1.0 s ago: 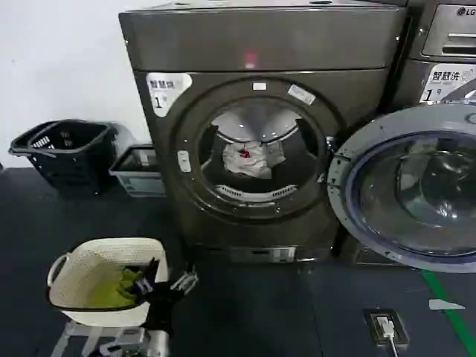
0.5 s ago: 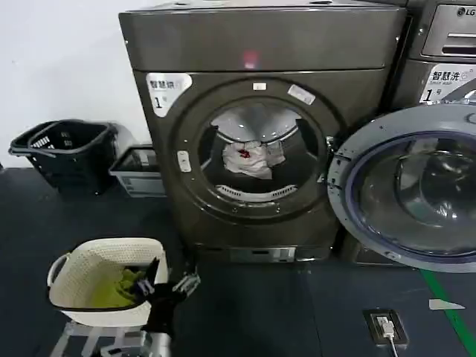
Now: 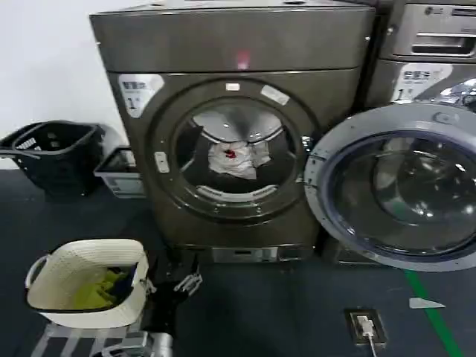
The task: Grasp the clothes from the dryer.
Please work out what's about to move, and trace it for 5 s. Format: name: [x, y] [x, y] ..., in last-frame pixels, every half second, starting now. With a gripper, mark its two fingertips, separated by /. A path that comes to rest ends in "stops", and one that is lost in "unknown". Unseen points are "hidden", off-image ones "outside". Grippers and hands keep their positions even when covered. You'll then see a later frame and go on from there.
white garment with red print: [237, 158] [229, 158] [222, 159] [218, 161] [215, 162] [212, 168] [213, 174] [210, 183] [208, 193] [203, 208] [197, 228]
robot's left gripper: [167, 251]/[196, 249] [166, 251]/[195, 249] [166, 251]/[196, 249] [159, 245]/[190, 242] [160, 241]/[191, 240] [161, 240]/[192, 239] [165, 239]/[196, 239] [170, 239]/[200, 239] stops

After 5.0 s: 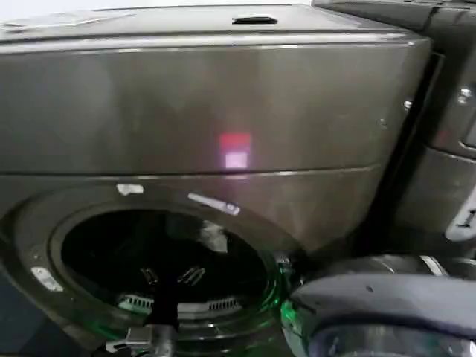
robot's left gripper: [169, 238]/[200, 237] [172, 237]/[203, 237] [181, 211]/[209, 210] [195, 174]/[218, 173] [218, 169]/[238, 176] [239, 192]/[248, 210] [233, 214]/[236, 234] [231, 234]/[231, 237] [233, 236]/[233, 236] [250, 200]/[250, 200] [215, 166]/[215, 166]

